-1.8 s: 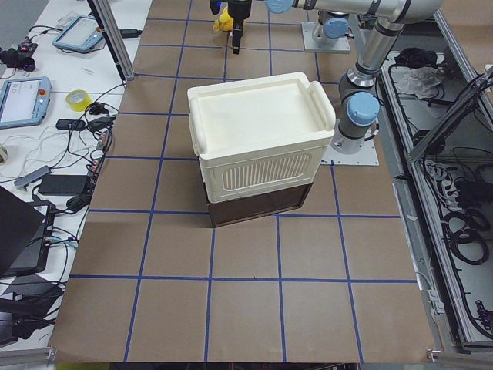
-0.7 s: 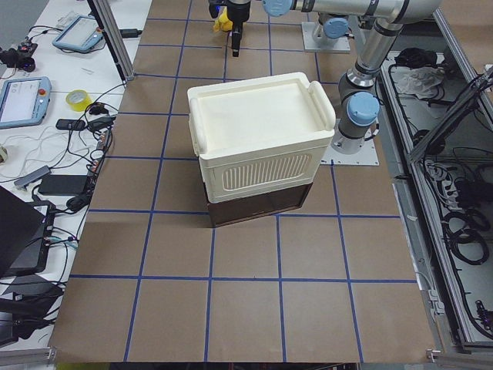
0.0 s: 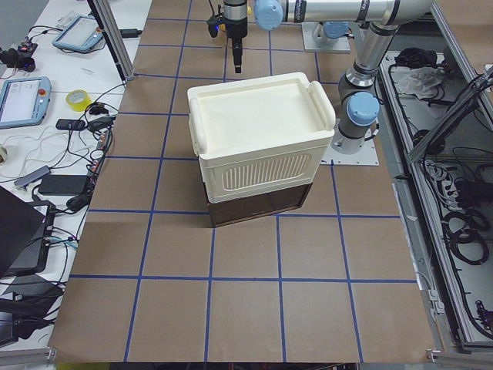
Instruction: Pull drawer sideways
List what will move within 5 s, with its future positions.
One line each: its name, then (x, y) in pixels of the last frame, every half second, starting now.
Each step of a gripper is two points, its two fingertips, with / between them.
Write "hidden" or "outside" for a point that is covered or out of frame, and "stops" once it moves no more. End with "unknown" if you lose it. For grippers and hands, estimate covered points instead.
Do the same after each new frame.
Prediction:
black robot gripper: (238, 72)/(238, 68) (235, 87)/(235, 83) (232, 102)/(232, 98) (230, 112)/(230, 107) (229, 115)/(229, 110) (228, 118)/(228, 113) (230, 122)/(230, 117) (232, 126)/(232, 121) (233, 127)/(233, 123) stops

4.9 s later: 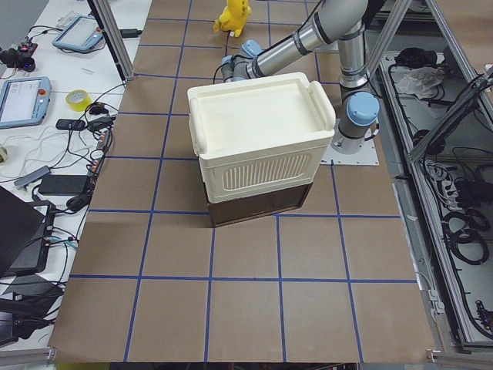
black robot gripper: (234, 129)/(234, 125) (235, 130)/(235, 126) (235, 130)/(235, 126) (235, 130)/(235, 127) (235, 129)/(235, 128) (234, 128)/(234, 127) (233, 127)/(233, 126) (233, 126)/(233, 124) (233, 124)/(233, 122) (233, 122)/(233, 121) (232, 119)/(232, 118)

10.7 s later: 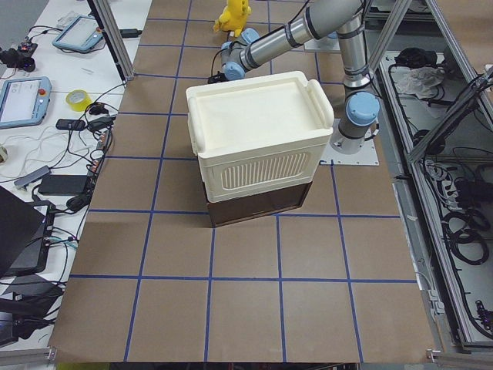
black robot gripper: (231, 113)/(231, 112) (230, 111)/(230, 110) (230, 111)/(230, 109) (230, 110)/(230, 108) (230, 109)/(230, 108) (230, 110)/(230, 107) (229, 109)/(229, 105) (228, 108)/(228, 103) (227, 98)/(226, 94) (226, 86)/(225, 81) (226, 73)/(225, 69)

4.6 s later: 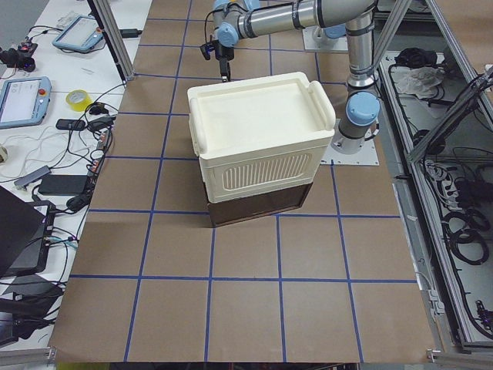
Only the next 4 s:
black robot gripper: (226, 82)/(224, 78) (226, 70)/(225, 65) (226, 58)/(226, 53) (226, 45)/(226, 40) stops

